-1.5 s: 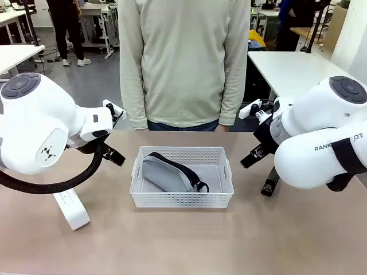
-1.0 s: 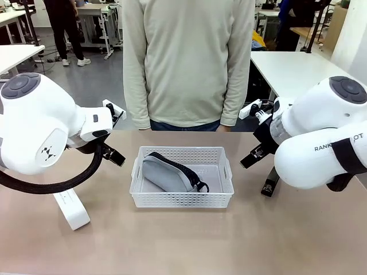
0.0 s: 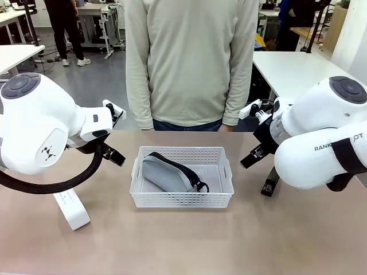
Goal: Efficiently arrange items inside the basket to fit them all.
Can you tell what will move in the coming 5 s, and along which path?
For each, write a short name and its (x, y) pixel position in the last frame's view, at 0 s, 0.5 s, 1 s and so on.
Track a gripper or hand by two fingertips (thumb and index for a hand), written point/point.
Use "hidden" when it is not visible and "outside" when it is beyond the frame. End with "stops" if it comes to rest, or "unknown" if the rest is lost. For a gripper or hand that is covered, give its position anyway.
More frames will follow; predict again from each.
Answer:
grey pencil case with black zipper: (171, 175) (171, 175) (171, 175) (184, 165) (206, 160) (211, 175) stops
hand on the left: (154, 144)/(150, 155) (156, 147)/(153, 159) (158, 150)/(155, 163) (172, 141)/(169, 154) (197, 131)/(194, 145) (206, 136)/(199, 151) (193, 131)/(184, 146) (162, 139)/(155, 152) (136, 146)/(131, 157) (132, 146)/(127, 157) (132, 146)/(128, 157)
hand on the right: (217, 142)/(221, 153) (200, 152)/(207, 159) (183, 162)/(193, 165) (181, 153)/(194, 155) (199, 146)/(212, 150) (208, 160)/(222, 166) (205, 143)/(221, 157) (199, 139)/(209, 152) (195, 137)/(199, 149) (196, 138)/(200, 150) (198, 138)/(202, 150)
robot's left gripper: (122, 164)/(102, 151) (113, 141)/(90, 137) outside outside outside outside (6, 136)/outside (23, 176)/(1, 168) (24, 177)/(3, 168) (32, 180)/(19, 166) (68, 177)/(40, 180)
robot's right gripper: (261, 152)/(242, 165) (279, 140)/(259, 139) outside outside outside outside stops

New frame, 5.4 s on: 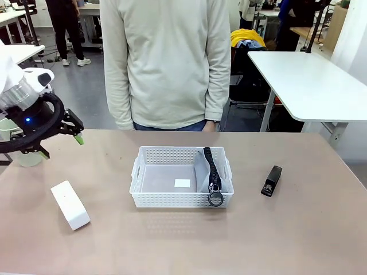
white digital clock: (71, 205) (71, 205) (71, 205) (71, 205) (71, 205) (71, 205) (68, 207) (64, 196) (59, 178) (55, 162) (54, 158)
hand on the left: (135, 146)/(131, 157) (147, 146)/(143, 157) (153, 143)/(149, 155) (155, 142)/(151, 154) (158, 141)/(154, 153) stops
hand on the right: (201, 139)/(205, 151) (217, 139)/(221, 151) (219, 141)/(222, 152) (221, 140)/(224, 152) stops
robot's left gripper: (81, 144)/(50, 156) (82, 149)/(50, 160) (77, 162)/(42, 174) (74, 176)/(40, 190) (83, 194)/(48, 206) (84, 200)/(49, 211) (72, 209)/(64, 212) (77, 207)/(58, 213) (76, 190)/(58, 196) (66, 161)/(54, 161) (67, 162)/(53, 162)

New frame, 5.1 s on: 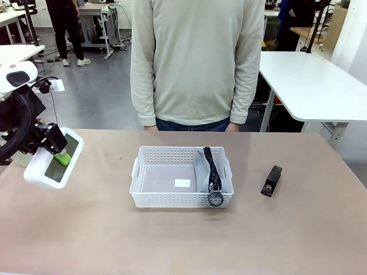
white digital clock: (54, 158) (123, 142) (149, 155) (164, 175) (167, 180) (168, 180) (168, 180) (168, 180) (168, 180) (168, 181) (170, 187)
hand on the left: (159, 141)/(155, 152) (159, 141)/(155, 152) (159, 141)/(155, 152) (159, 141)/(155, 152) (159, 141)/(155, 152) (158, 141)/(154, 152) (157, 141)/(153, 152) (166, 123)/(163, 132) (165, 136)/(163, 148) (164, 160)/(157, 176) (170, 163)/(156, 179)
hand on the right: (224, 139)/(227, 151) (224, 139)/(227, 151) (223, 139)/(227, 151) (223, 139)/(226, 151) (222, 139)/(225, 151) (221, 139)/(225, 151) (217, 137)/(221, 150) (209, 122)/(212, 130) (189, 124)/(194, 143) (172, 138)/(186, 165) (174, 157)/(187, 179)
robot's left gripper: (67, 162)/(53, 161) (130, 144)/(117, 138) (168, 158)/(159, 149) (175, 182)/(167, 173) (174, 189)/(165, 177) (176, 188)/(163, 172) (178, 179)/(163, 162) (170, 137)/(148, 127) (68, 117)/(45, 126) outside outside

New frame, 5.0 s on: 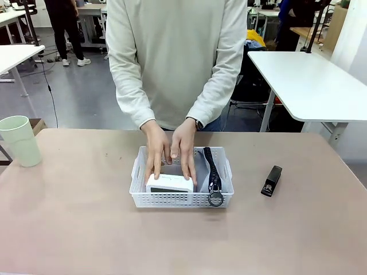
hand on the left: (170, 163)/(156, 179) (166, 170)/(153, 184) (162, 117)/(159, 127) (148, 130)/(145, 141) (134, 143)/(130, 154) (132, 146)/(127, 157) (133, 146)/(128, 157) (134, 146)/(129, 157) (143, 146)/(139, 157) (152, 146)/(147, 157) (153, 145)/(148, 156)
hand on the right: (174, 157)/(187, 179) (173, 160)/(185, 181) (182, 115)/(175, 132) (187, 124)/(186, 139) (193, 134)/(196, 147) (195, 137)/(199, 149) (197, 138)/(201, 150) (199, 139)/(203, 151) (213, 142)/(217, 153) (221, 143)/(224, 154) (220, 142)/(223, 154)
robot's right gripper: outside outside outside outside/(355, 124) (306, 159)/(275, 154) (304, 161)/(272, 155) (298, 175)/(266, 169) (291, 178)/(261, 171) (291, 184)/(265, 170) (289, 184)/(263, 169) (281, 195)/(257, 181)

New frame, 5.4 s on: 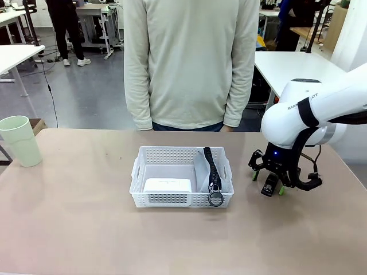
black stapler: (272, 181) (270, 181) (268, 179) (276, 170) (289, 157) (295, 155) (298, 159) (248, 137) (194, 146) (170, 161) (171, 171)
robot's right gripper: (280, 194)/(255, 180) (266, 187)/(266, 187) (267, 186)/(264, 184) (273, 189)/(264, 184) (295, 165)/(282, 164) (310, 165)/(300, 169) (307, 165)/(296, 169) (251, 142)/(243, 147) (189, 145)/(183, 152) (176, 166)/(171, 172) (178, 174)/(174, 181)

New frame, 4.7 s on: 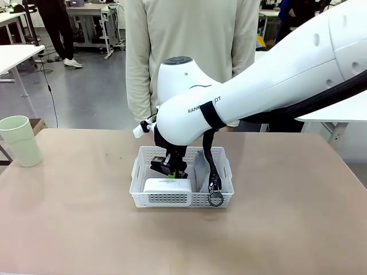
black stapler: (169, 169) (171, 172) (171, 173) (171, 173) (171, 173) (171, 173) (171, 173) (171, 177) (170, 181) stops
hand on the left: (154, 144)/(150, 155) (155, 144)/(151, 155) (155, 144)/(151, 155) (155, 144)/(151, 155) (155, 144)/(151, 155) (155, 144)/(150, 157) (162, 144)/(154, 163) (162, 153)/(153, 174) (159, 163)/(149, 180) (157, 142)/(150, 152) (155, 118)/(151, 122)
hand on the right: (218, 142)/(222, 153) (219, 142)/(222, 153) (220, 142)/(223, 153) (220, 142)/(223, 153) (218, 141)/(222, 153) (212, 141)/(216, 154) (192, 141)/(198, 164) (183, 151)/(189, 175) (184, 157)/(188, 179) (190, 135)/(192, 151) (195, 114)/(196, 122)
robot's right gripper: (177, 171)/(172, 178) (181, 173)/(174, 182) (184, 168)/(176, 181) (187, 163)/(175, 180) (201, 136)/(185, 150) (278, 146)/(261, 143) (356, 162)/(355, 136) (363, 165)/(364, 137) stops

